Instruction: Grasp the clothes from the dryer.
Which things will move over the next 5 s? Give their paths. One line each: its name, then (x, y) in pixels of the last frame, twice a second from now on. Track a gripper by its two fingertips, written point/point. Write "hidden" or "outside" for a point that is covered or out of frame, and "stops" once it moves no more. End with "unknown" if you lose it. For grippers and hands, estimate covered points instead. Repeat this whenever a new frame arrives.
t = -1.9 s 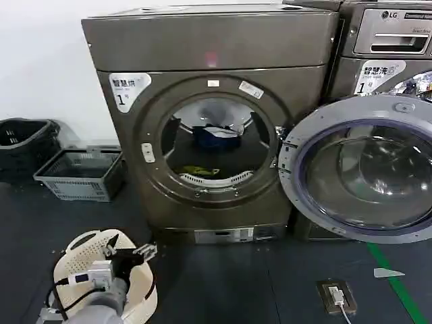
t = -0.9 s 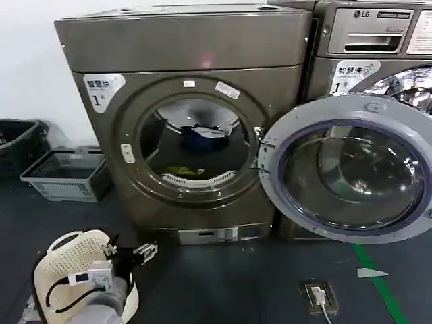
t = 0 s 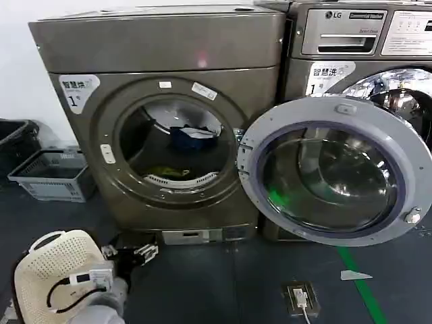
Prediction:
yellow-green cloth: (165, 172) (151, 173) (149, 176) (147, 180) (145, 184) (142, 192) (140, 201) (137, 210) (134, 219) (129, 231) (127, 243)

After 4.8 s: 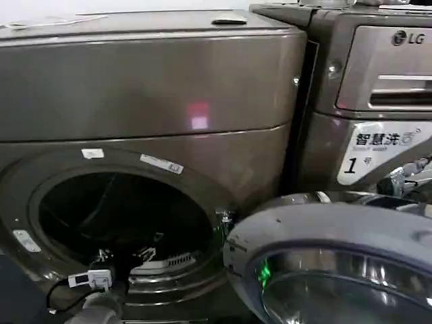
yellow-green cloth: (127, 238) (126, 249) (126, 249) (126, 249) (126, 249) (126, 249) hidden hidden hidden hidden hidden
black robot gripper: (115, 237)/(151, 236) (116, 237)/(152, 236) (118, 232)/(151, 232) (126, 223)/(148, 237) (135, 217)/(145, 240) (140, 219)/(140, 243) (142, 219)/(141, 241) (146, 217)/(144, 238) (145, 216)/(144, 235) (144, 220)/(143, 231) (142, 223)/(142, 227)

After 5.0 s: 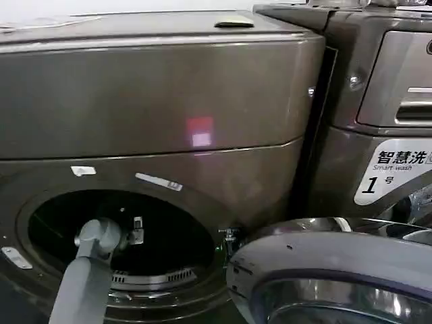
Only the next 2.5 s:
yellow-green cloth: hidden hidden (154, 202) (151, 198) hidden (145, 197)
black robot gripper: (142, 223)/(142, 227) (145, 212)/(146, 216) (147, 201)/(149, 204) (144, 192)/(146, 194) (138, 187)/(140, 189) (138, 190)/(140, 192)

